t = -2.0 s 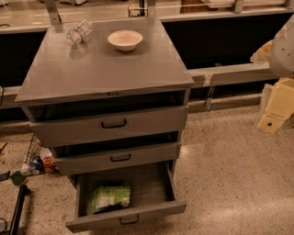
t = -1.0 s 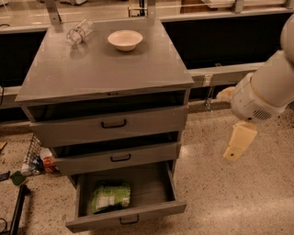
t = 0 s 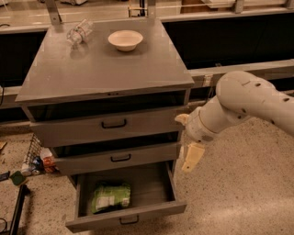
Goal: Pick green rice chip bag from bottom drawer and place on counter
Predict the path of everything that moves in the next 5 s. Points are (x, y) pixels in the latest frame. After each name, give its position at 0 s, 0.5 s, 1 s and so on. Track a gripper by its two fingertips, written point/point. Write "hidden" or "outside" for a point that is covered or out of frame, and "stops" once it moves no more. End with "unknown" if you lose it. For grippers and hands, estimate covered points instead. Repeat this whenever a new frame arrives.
robot gripper: (175, 119)/(185, 171) (165, 125)/(170, 173) (147, 135)/(146, 176) (143, 144)/(143, 183) (143, 152)/(142, 190) (138, 162)/(136, 197) (133, 173)/(130, 204) (128, 178)/(124, 209) (123, 176)/(120, 207) (119, 175)/(115, 204) (117, 175)/(111, 205)

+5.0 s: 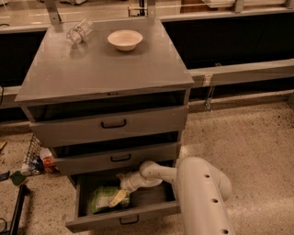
robot gripper: (117, 175)/(111, 205) (116, 178)/(108, 210) (117, 179)/(108, 213) (120, 175)/(112, 206) (120, 174)/(112, 204) (118, 175)/(112, 204) (116, 176)/(111, 203) (111, 183)/(108, 201) (110, 185)/(107, 199) (110, 186)/(107, 197) (113, 185)/(109, 195)

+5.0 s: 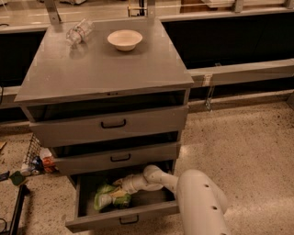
green rice chip bag: (112, 196) (114, 194) (117, 193) (119, 192) (120, 190) (123, 188) (126, 185) (123, 175) (121, 165) (121, 150) (122, 140)
robot gripper: (113, 185)/(109, 195) (115, 183)/(113, 193) (118, 182)/(116, 191) (121, 181)/(119, 191) (124, 180)/(122, 191) (128, 177)/(126, 188) (131, 174)/(130, 185) (129, 163)/(128, 174) (126, 152)/(126, 164) (126, 137)/(125, 150) (126, 125)/(126, 139)

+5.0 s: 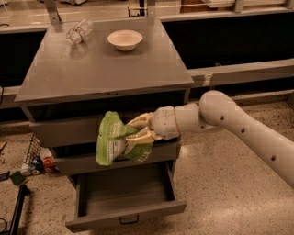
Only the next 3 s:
green rice chip bag: (122, 140) (120, 118) (118, 96) (123, 66) (128, 39) (133, 39) (137, 49)
robot gripper: (126, 125)/(126, 139) (124, 102)/(124, 117) (122, 79)/(122, 95) (124, 49)/(124, 65) (127, 21)/(125, 37) (129, 22)/(129, 37) (133, 33)/(132, 45)

